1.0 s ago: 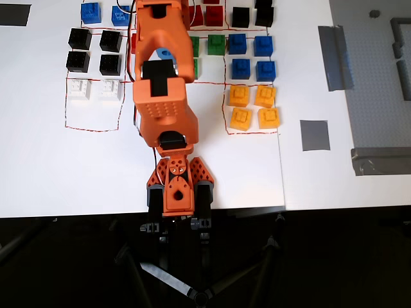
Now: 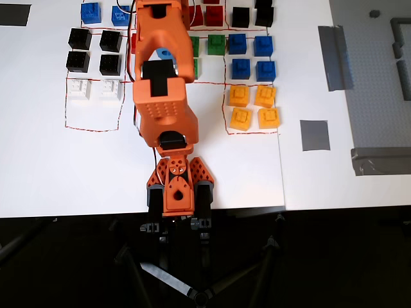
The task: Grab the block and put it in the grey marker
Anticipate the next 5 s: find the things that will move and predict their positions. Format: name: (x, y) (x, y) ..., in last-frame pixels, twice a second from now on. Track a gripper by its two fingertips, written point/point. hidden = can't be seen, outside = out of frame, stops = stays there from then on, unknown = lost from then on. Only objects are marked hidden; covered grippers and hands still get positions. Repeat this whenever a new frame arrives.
robot gripper: (166, 56)/(173, 42) (163, 56)/(171, 42) (161, 51)/(168, 35) (172, 55)/(182, 39) (178, 63)/(190, 46) (179, 70)/(193, 53) (181, 73)/(194, 58) (182, 75)/(194, 61) (183, 76)/(193, 62) (186, 76)/(196, 62) (207, 74)/(216, 59)

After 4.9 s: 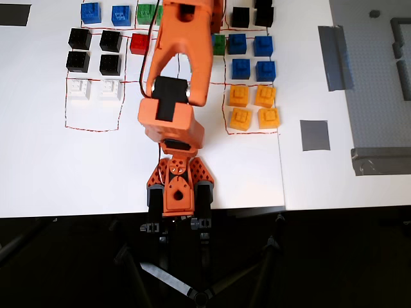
robot gripper: (195, 71)/(204, 56) (254, 86)/(261, 70) (289, 106)/(296, 90) (308, 129)/(318, 115) (317, 139)/(328, 126) (317, 143)/(332, 127) (315, 133)/(331, 114) (294, 89)/(307, 70) (223, 68)/(234, 50) (173, 54)/(182, 36) (160, 53)/(168, 35)

